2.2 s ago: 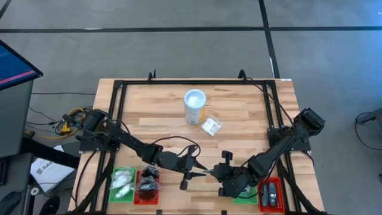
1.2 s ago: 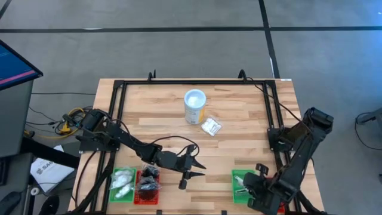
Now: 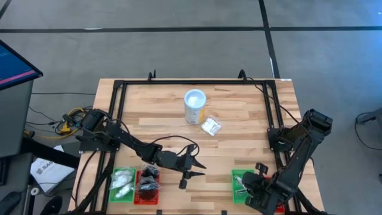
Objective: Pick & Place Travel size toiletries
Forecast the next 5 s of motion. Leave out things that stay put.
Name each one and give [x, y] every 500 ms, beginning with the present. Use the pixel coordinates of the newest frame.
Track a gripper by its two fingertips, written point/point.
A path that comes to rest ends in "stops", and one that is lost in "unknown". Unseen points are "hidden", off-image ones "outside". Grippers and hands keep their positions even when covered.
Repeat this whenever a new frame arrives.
robot's left gripper: [206, 169]/[205, 174] [206, 169]/[205, 174] [206, 165]/[206, 170] [208, 150]/[208, 155] [208, 137]/[209, 141] [208, 134]/[209, 139] [209, 137]/[209, 142] [208, 143]/[208, 147] [208, 145]/[208, 150] stops
robot's right gripper: [245, 185]/[245, 183] [244, 186]/[245, 182] [243, 186]/[246, 177] [240, 183]/[242, 176] [238, 179]/[240, 173] [232, 172]/[234, 166] [223, 149]/[225, 144] [223, 133]/[225, 129] [217, 131]/[219, 126] [214, 133]/[215, 129] [213, 135]/[214, 131]

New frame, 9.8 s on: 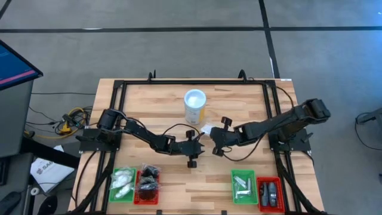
clear bag of cotton swabs: [209, 130] [210, 137] [212, 144] [212, 151] [210, 152] [208, 152] [207, 154] [204, 157] [192, 160] [174, 166] [156, 170]
robot's left gripper: [204, 146]/[204, 151] [204, 143]/[204, 147] [205, 142]/[206, 146] [206, 144]/[206, 149] [204, 146]/[204, 153] [207, 147]/[207, 154] [207, 152]/[207, 153] [204, 157]/[204, 158] [189, 159]/[189, 160] [171, 167]/[171, 167] [149, 177]/[149, 177]
robot's right gripper: [211, 135]/[211, 135] [216, 144]/[216, 144] [218, 151]/[218, 151] [217, 154]/[217, 154] [214, 155]/[214, 155] [212, 155]/[212, 155] [213, 154]/[213, 154] [213, 156]/[214, 151] stops

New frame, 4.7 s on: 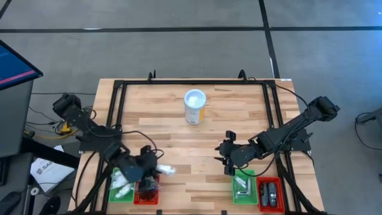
clear bag of cotton swabs: [166, 170] [150, 171] [135, 172] [126, 173] [124, 176] [124, 180] [124, 183] [123, 183] stops
robot's left gripper: [162, 171]/[162, 171] [142, 177]/[142, 178] [130, 175]/[130, 175] [118, 176]/[118, 177] [113, 181]/[113, 181] [113, 186]/[113, 186] [113, 188]/[114, 189] [111, 183]/[113, 188] [124, 173]/[125, 179] [140, 142]/[141, 149] [142, 130]/[143, 135]
robot's right gripper: [214, 158]/[214, 150] [214, 157]/[214, 150] [214, 157]/[214, 150] [214, 157]/[214, 150] [214, 157]/[214, 151] [214, 157]/[214, 151] [214, 157]/[214, 151] [214, 157]/[214, 151] [213, 155]/[214, 149] [214, 144]/[214, 139] [224, 130]/[225, 127]

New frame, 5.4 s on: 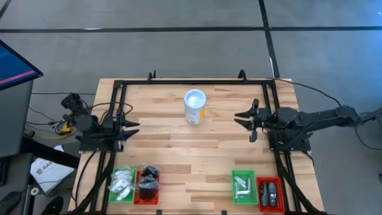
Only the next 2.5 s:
robot's left gripper: [141, 125]/[140, 130] [145, 126]/[145, 130] [150, 126]/[150, 130] [152, 127]/[152, 132] [154, 130]/[154, 134] [155, 131]/[155, 135]

